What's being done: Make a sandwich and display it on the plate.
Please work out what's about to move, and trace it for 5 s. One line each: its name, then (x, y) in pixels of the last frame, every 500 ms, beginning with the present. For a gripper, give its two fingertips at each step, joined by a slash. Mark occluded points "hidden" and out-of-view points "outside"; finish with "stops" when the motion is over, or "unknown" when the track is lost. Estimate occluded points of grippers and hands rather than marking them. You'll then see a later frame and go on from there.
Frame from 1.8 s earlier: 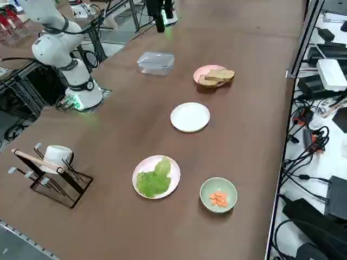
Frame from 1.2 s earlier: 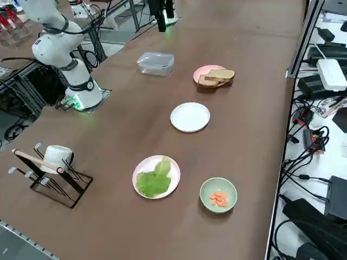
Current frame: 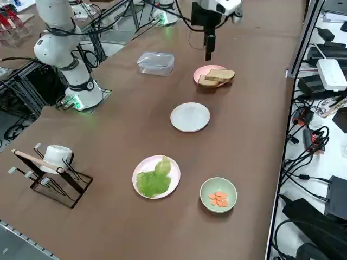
gripper: (208, 59)/(206, 45) (218, 68)/(214, 53) (225, 74)/(221, 58) (232, 81)/(229, 65) (234, 85)/(231, 69) (233, 85)/(231, 70) (233, 84)/(231, 70) (232, 84)/(230, 71) (231, 83)/(230, 72) (231, 81)/(230, 75) (231, 77)/(231, 76)

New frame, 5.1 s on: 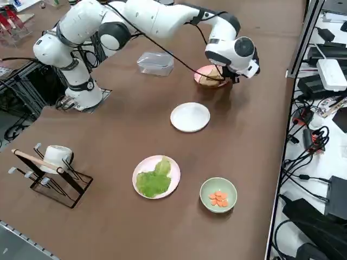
bread slice: (222, 74) (222, 66) (216, 65) (210, 65) (204, 67) (202, 76) (199, 84) (196, 92) (192, 100) (190, 106) (189, 109)
gripper: (232, 76)/(232, 75) (235, 62)/(235, 60) (229, 47)/(229, 45) (222, 58)/(222, 57) (216, 64)/(216, 63) (214, 76)/(215, 75) (203, 86)/(205, 84) (199, 94)/(201, 92) (200, 103)/(201, 101) (197, 112)/(198, 110) (197, 113)/(199, 112)

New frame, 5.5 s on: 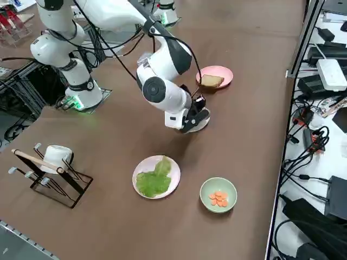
gripper: (198, 114)/(200, 113) (198, 115)/(199, 114) (196, 117)/(199, 115) (191, 122)/(203, 111) (194, 121)/(208, 106) (192, 127)/(206, 110) (201, 136)/(212, 117) (215, 159)/(218, 138) (221, 177)/(217, 158) (215, 190)/(211, 174) (212, 186)/(212, 185)

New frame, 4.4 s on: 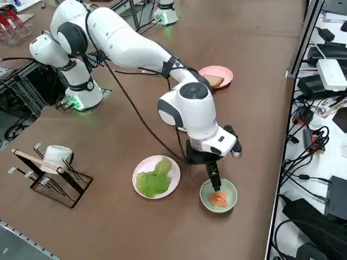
green bowl: (219, 195) (216, 195) (214, 181) (210, 151) (207, 121) (201, 113) (196, 105) (194, 102) stops
carrot slices: (219, 199) (216, 200) (213, 185) (210, 156) (206, 126) (200, 118) (195, 110) hidden hidden hidden (194, 116)
gripper: (217, 189)/(212, 171) (212, 187)/(211, 183) (214, 177)/(214, 176) (218, 134)/(217, 133) (208, 111)/(208, 110) (200, 101)/(200, 100) (198, 91)/(198, 90) (196, 89)/(196, 88) (197, 89)/(197, 88) (195, 89)/(195, 88) (194, 90)/(194, 89)

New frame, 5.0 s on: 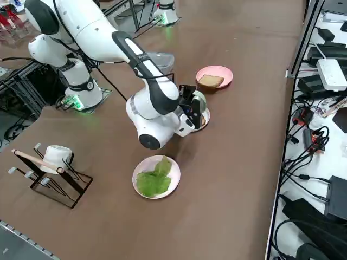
green bowl: (195, 102) (196, 101) (194, 100) (193, 98) (192, 94) (194, 92) (196, 97) (199, 110) (207, 144) (215, 178) (214, 193)
gripper: (194, 90)/(194, 89) (194, 90)/(194, 89) (192, 88)/(192, 87) (190, 88)/(190, 87) (189, 83)/(189, 82) (190, 82)/(190, 81) (192, 86)/(192, 85) (198, 105)/(198, 104) (208, 134)/(207, 133) (213, 170)/(212, 169) (210, 186)/(210, 185)

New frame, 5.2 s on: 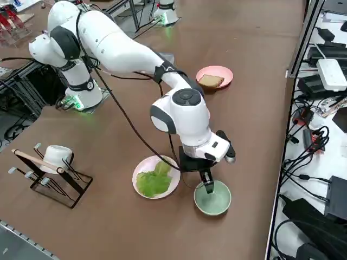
lettuce leaf: (155, 179) (155, 179) (155, 179) (155, 179) (155, 179) (155, 179) (156, 180) (156, 181) (161, 175) (176, 150) (192, 124)
gripper: (209, 190)/(207, 185) (209, 192)/(203, 173) (202, 180)/(194, 159) (178, 179)/(173, 158) (161, 179)/(157, 159) (150, 185)/(147, 166) (148, 186)/(145, 169) (146, 182)/(145, 178) (148, 178)/(148, 176) (161, 149)/(161, 148) (183, 122)/(182, 121)

